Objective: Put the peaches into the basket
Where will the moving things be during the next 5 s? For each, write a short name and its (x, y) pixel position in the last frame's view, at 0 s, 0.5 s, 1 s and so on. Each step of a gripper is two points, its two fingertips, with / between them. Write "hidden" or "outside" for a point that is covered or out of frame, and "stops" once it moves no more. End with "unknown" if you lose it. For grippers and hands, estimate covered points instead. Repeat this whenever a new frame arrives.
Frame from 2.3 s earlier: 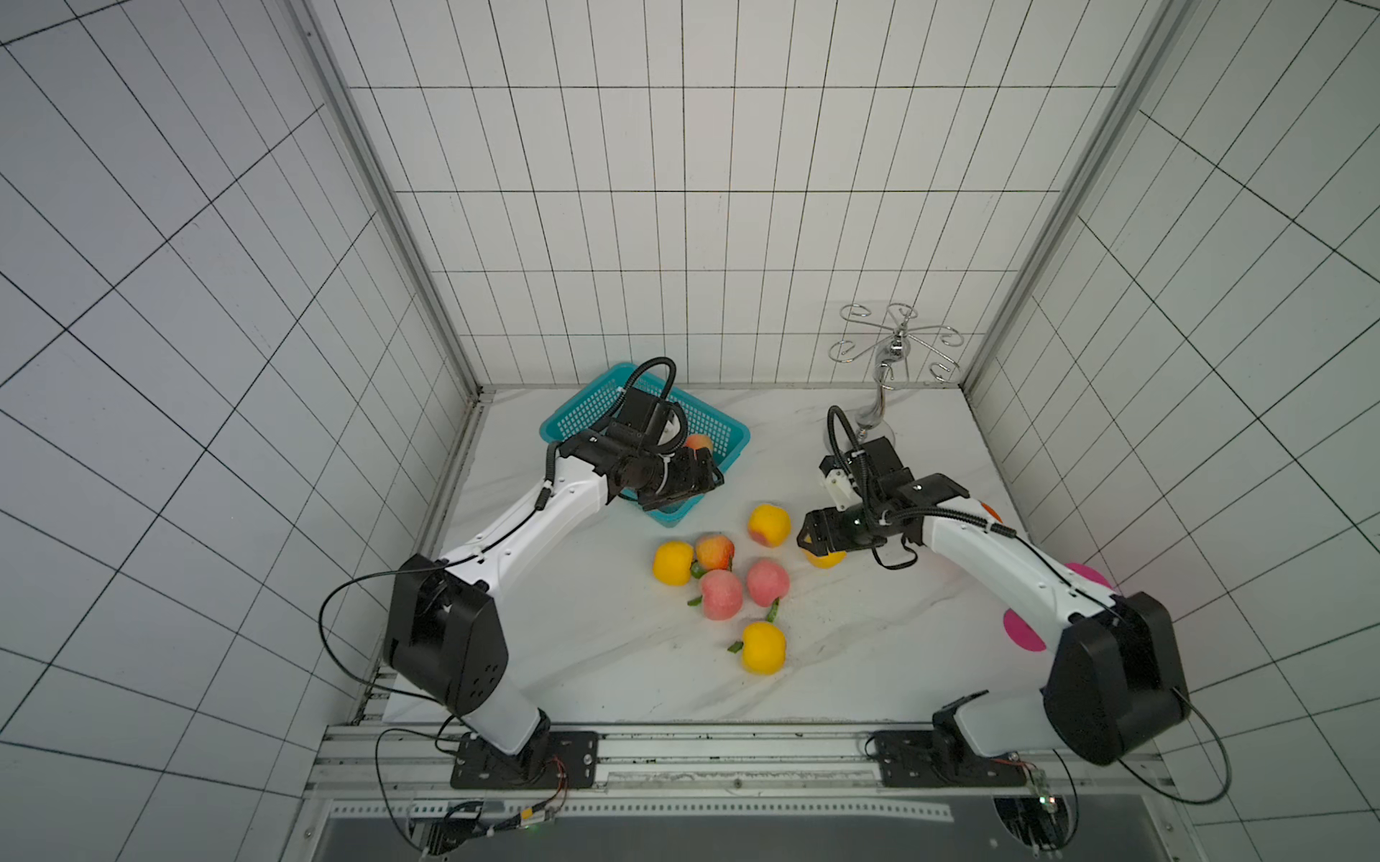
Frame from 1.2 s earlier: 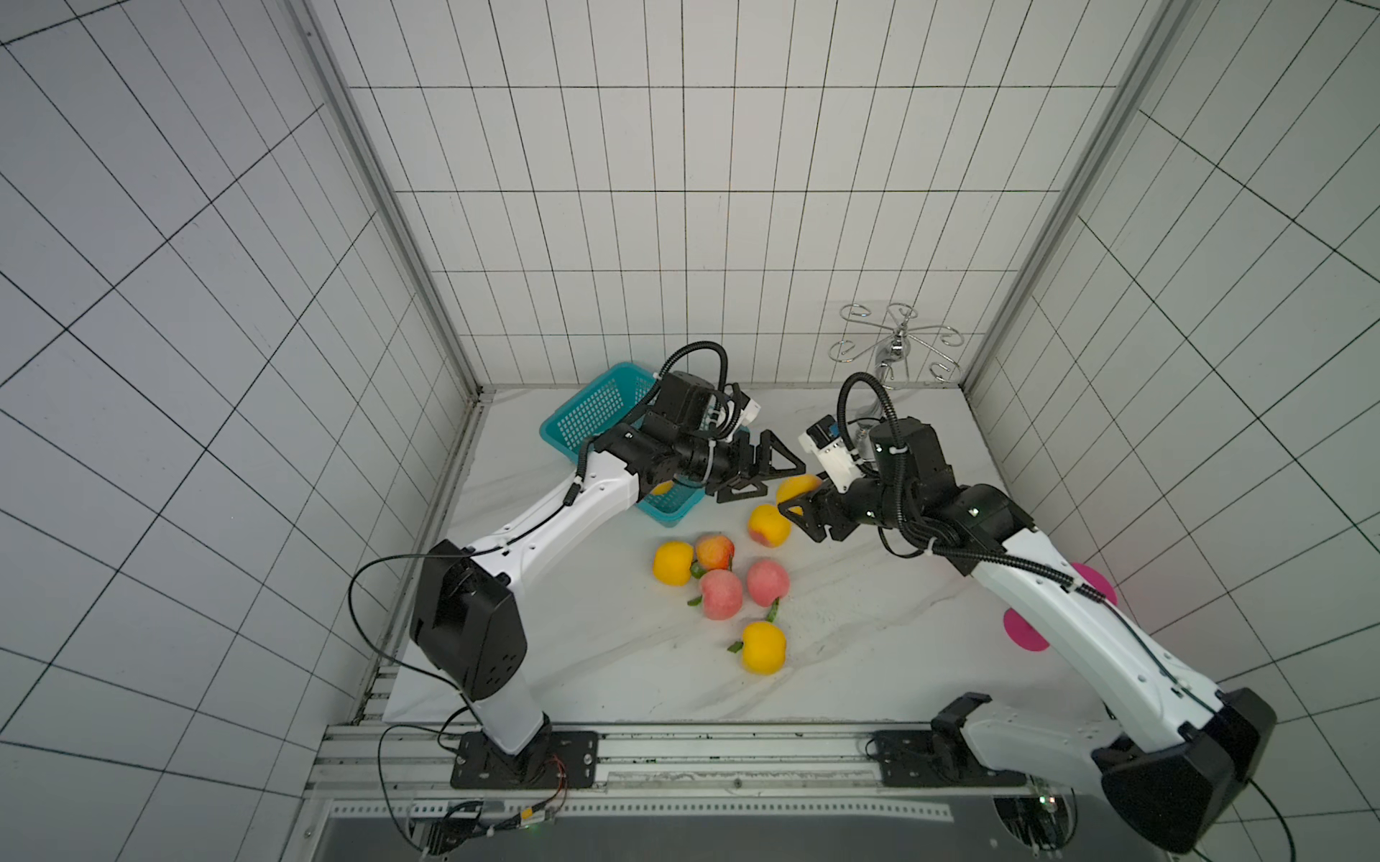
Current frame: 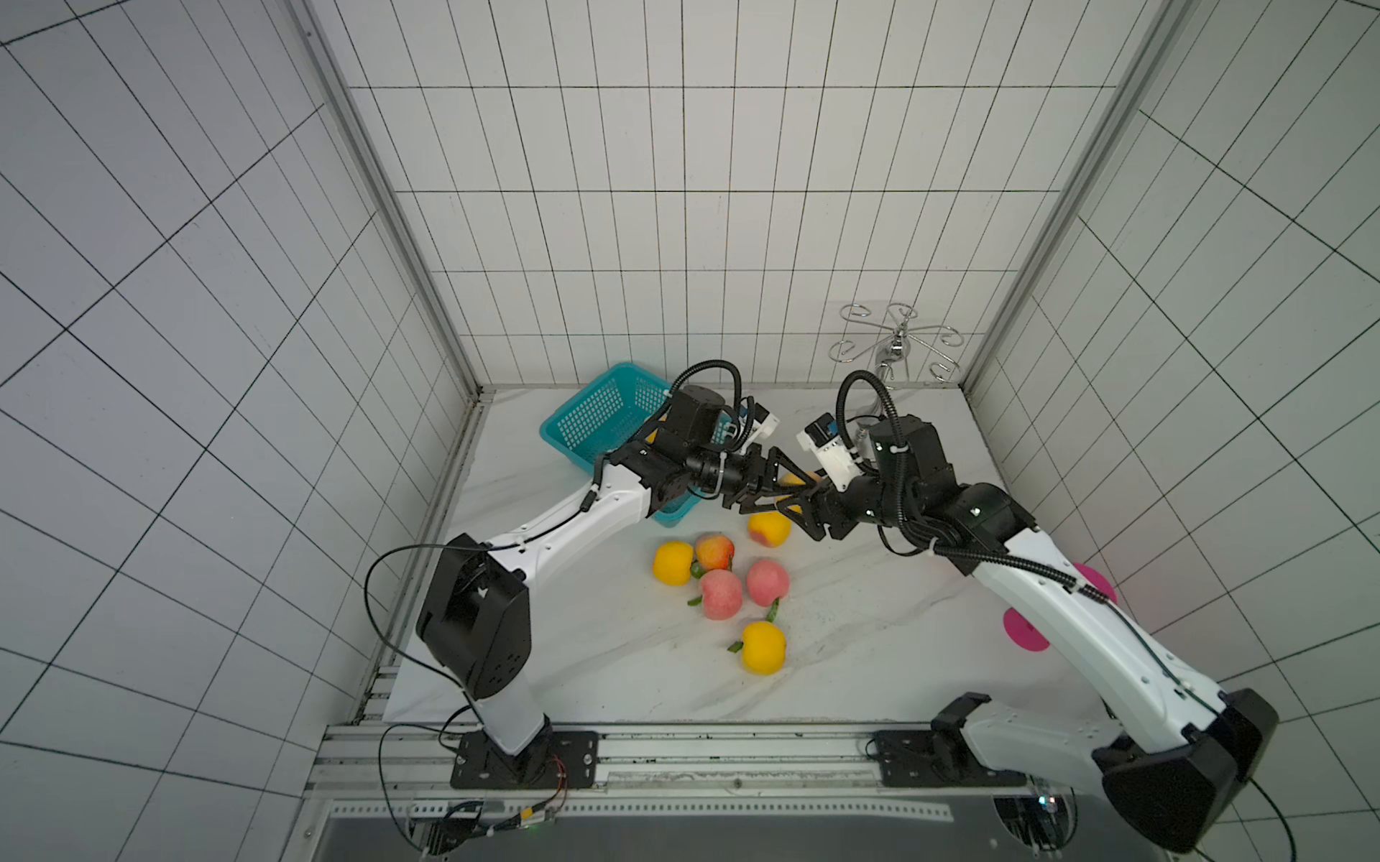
yellow peach with red blush: (798, 493) (756, 467) (691, 427) (650, 407) (626, 401) (620, 406) (625, 414) (632, 418) (632, 418) hidden hidden
robot's left gripper: (795, 501)/(815, 487) (753, 475)/(772, 460) (684, 430)/(706, 414) (635, 406)/(659, 390) (610, 401)/(631, 383) (609, 408)/(628, 390) (617, 418)/(637, 399) (619, 425)/(645, 401) (622, 411)/(652, 387) (642, 433)/(682, 416) (643, 529)/(690, 519)
robot's right gripper: (779, 505)/(810, 479) (777, 503)/(819, 473) (790, 483)/(841, 463) (782, 481)/(832, 465) (780, 484)/(830, 469) (775, 484)/(824, 470) (775, 484)/(824, 469) (776, 483)/(825, 468) (782, 489)/(831, 473) (785, 487)/(835, 473) (798, 528)/(848, 514)

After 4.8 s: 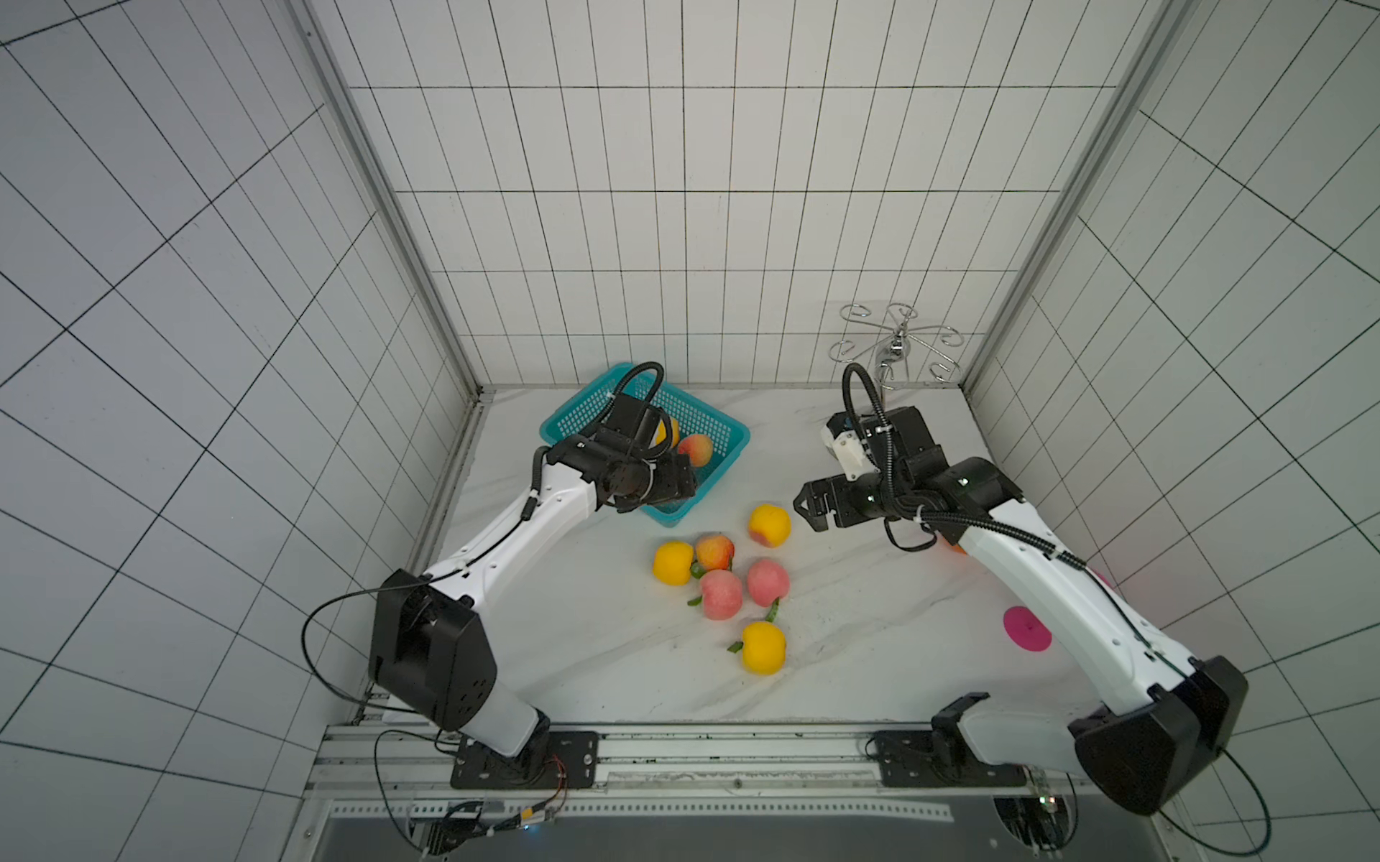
yellow peach with leaf: (675, 562) (675, 562) (675, 562) (675, 562) (675, 558) (687, 516) (638, 446) (622, 430) (617, 431) (619, 440) (627, 448)
robot's left gripper: (649, 495)/(694, 483) (643, 556)/(690, 547) (651, 561)/(696, 553) (657, 565)/(694, 559) (660, 562)/(693, 557) (672, 517)/(706, 512) (626, 449)/(657, 438) (603, 426)/(633, 419) (605, 435)/(634, 430) (608, 443)/(637, 438) (615, 449)/(645, 445)
robot's right gripper: (796, 505)/(847, 491) (791, 547)/(839, 532) (786, 552)/(834, 539) (784, 553)/(832, 541) (784, 553)/(832, 540) (782, 530)/(830, 516) (774, 494)/(824, 481) (759, 487)/(806, 474) stops

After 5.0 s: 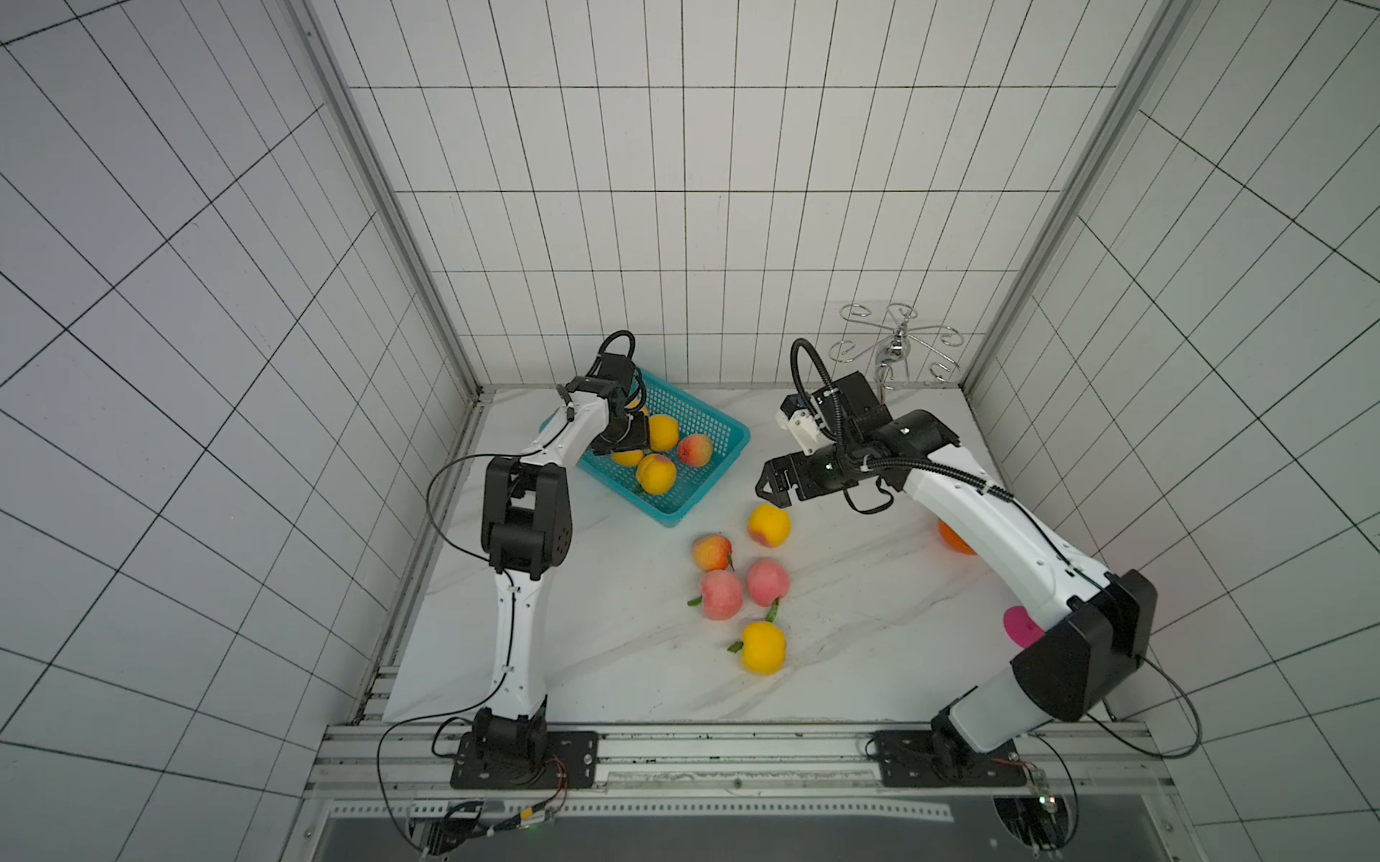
yellow peach with red blush: (770, 524) (770, 524) (770, 524) (770, 524) (770, 524) (770, 524) (770, 524) (772, 525) (776, 526) (777, 513) (768, 487)
robot's left gripper: (615, 449)/(645, 445) (613, 450)/(648, 446) (618, 451)/(657, 447) (615, 448)/(657, 446) (635, 485)/(680, 485) (656, 511)/(700, 505) (664, 510)/(707, 502) (672, 500)/(714, 491) (674, 497)/(717, 488) (671, 488)/(709, 473) (693, 474)/(730, 453)
robot's right gripper: (759, 490)/(806, 477) (765, 486)/(812, 475) (768, 484)/(816, 473) (767, 483)/(815, 473) (757, 488)/(804, 482) (752, 505)/(798, 500) (751, 516)/(796, 512) (752, 521)/(796, 518) (759, 525)/(793, 523) (764, 512)/(798, 507) (754, 496)/(786, 481)

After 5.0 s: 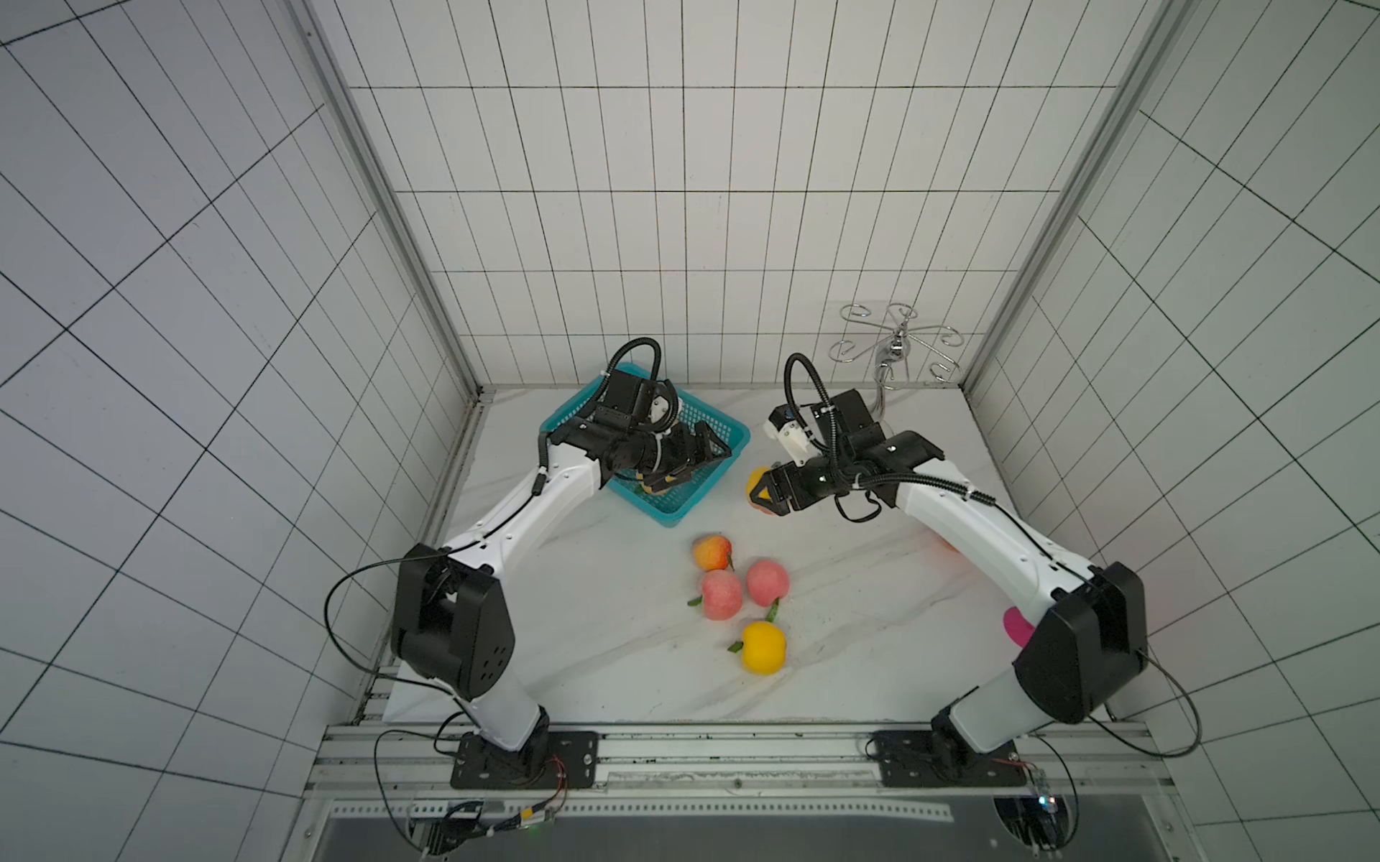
yellow peach with red blush: (768, 487) (757, 481) (757, 479) (757, 478) (743, 466) (700, 450) (652, 434) (603, 417) stops
robot's left gripper: (693, 474)/(730, 453) (725, 468)/(756, 446) (744, 480)/(772, 459) (754, 484)/(775, 467) (747, 477)/(766, 460) (674, 432)/(696, 415) (604, 408)/(633, 394) (581, 414)/(612, 403) (580, 418)/(610, 408) (579, 421)/(609, 412) (584, 429)/(613, 420)

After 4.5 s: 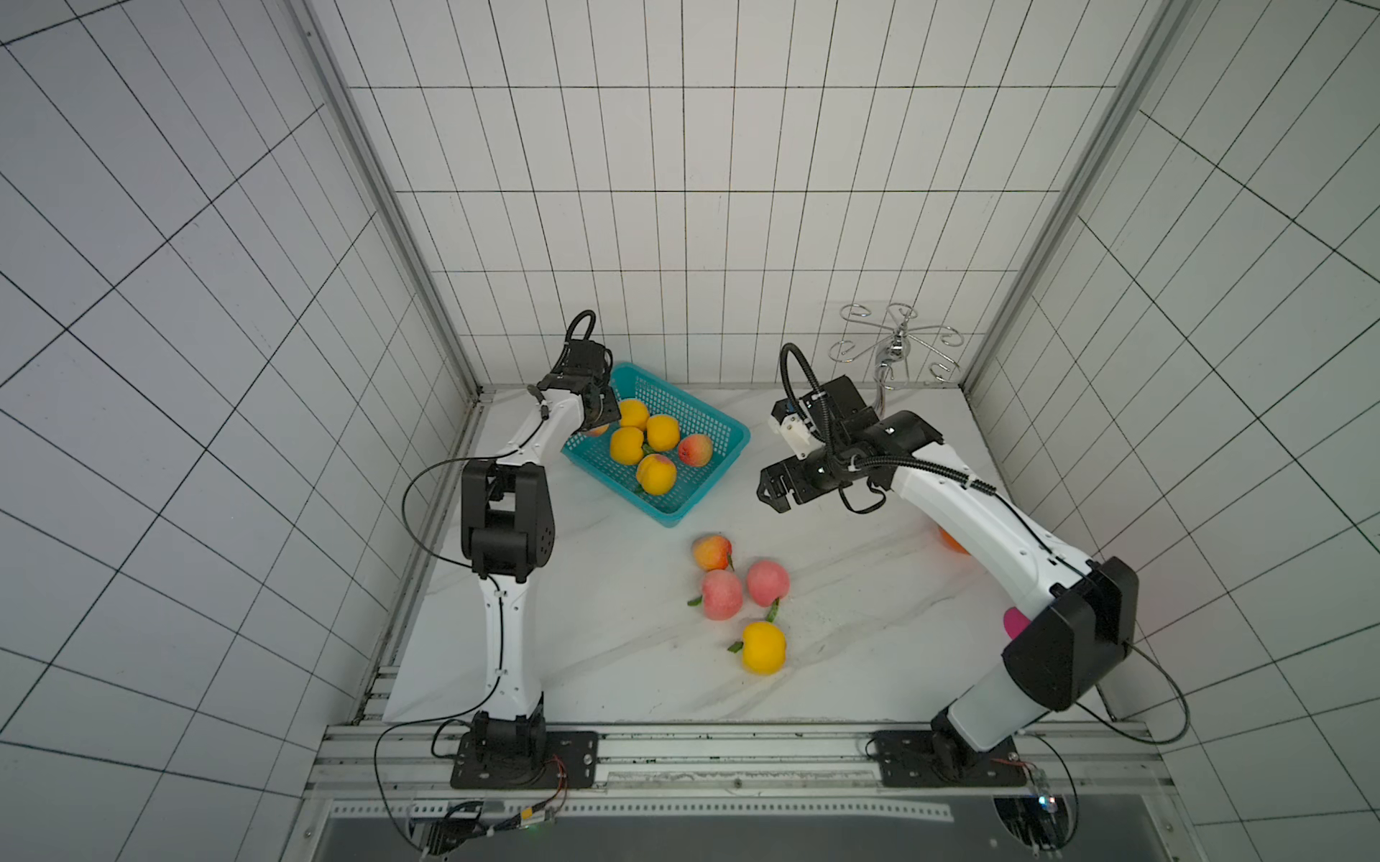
robot's left gripper: (579, 421)/(609, 412) (584, 429)/(613, 420) (584, 430)/(617, 419) (580, 428)/(621, 414) (602, 432)/(647, 419) (643, 490)/(693, 482) (650, 553)/(701, 545) (684, 580)/(733, 572) (696, 595)/(743, 589) stops
robot's right gripper: (759, 496)/(805, 475) (759, 491)/(805, 470) (760, 490)/(806, 470) (761, 489)/(808, 469) (773, 500)/(822, 482) (781, 540)/(831, 525) (777, 568)/(825, 550) (774, 586)/(819, 569) stops

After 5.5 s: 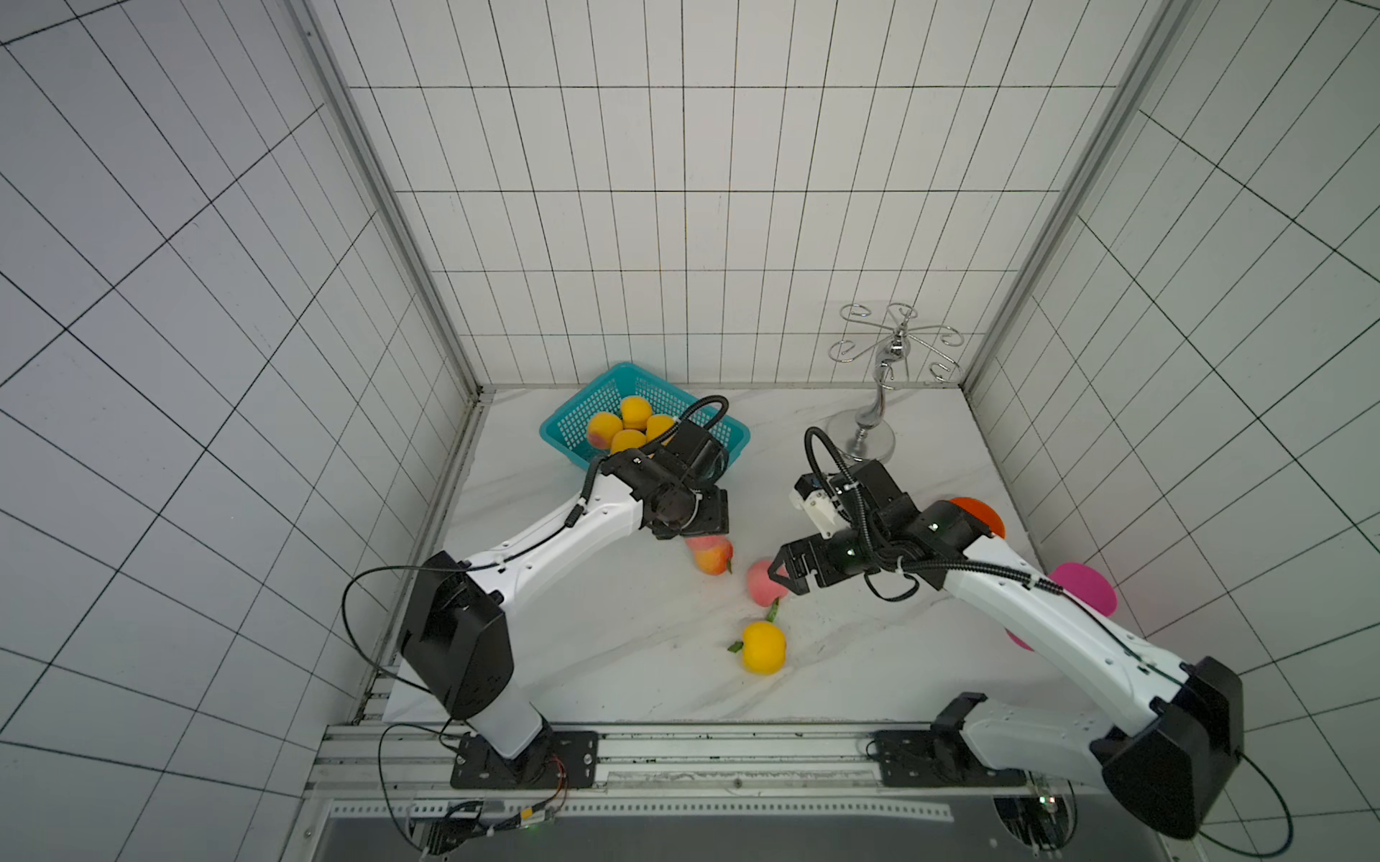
pink peach with leaf: (705, 528) (675, 461) (665, 437) (662, 422) (668, 429) (679, 450) (688, 468) (686, 473) stops
robot's left gripper: (687, 527)/(725, 523) (659, 463)/(695, 456) (640, 432)/(673, 422) (648, 415)/(680, 405) (653, 425)/(684, 415) (676, 456)/(706, 449) (676, 473)/(707, 467) (673, 478)/(706, 473) (669, 472)/(707, 466) (664, 461)/(707, 455) (658, 476)/(704, 470)
robot's right gripper: (769, 575)/(815, 558) (763, 538)/(810, 525) (762, 511)/(809, 501) (768, 503)/(816, 495) (775, 504)/(824, 497) (777, 501)/(825, 495) (776, 501)/(825, 495) (775, 500)/(823, 496) (774, 500)/(822, 495) (778, 498)/(826, 492) (787, 515)/(835, 510)

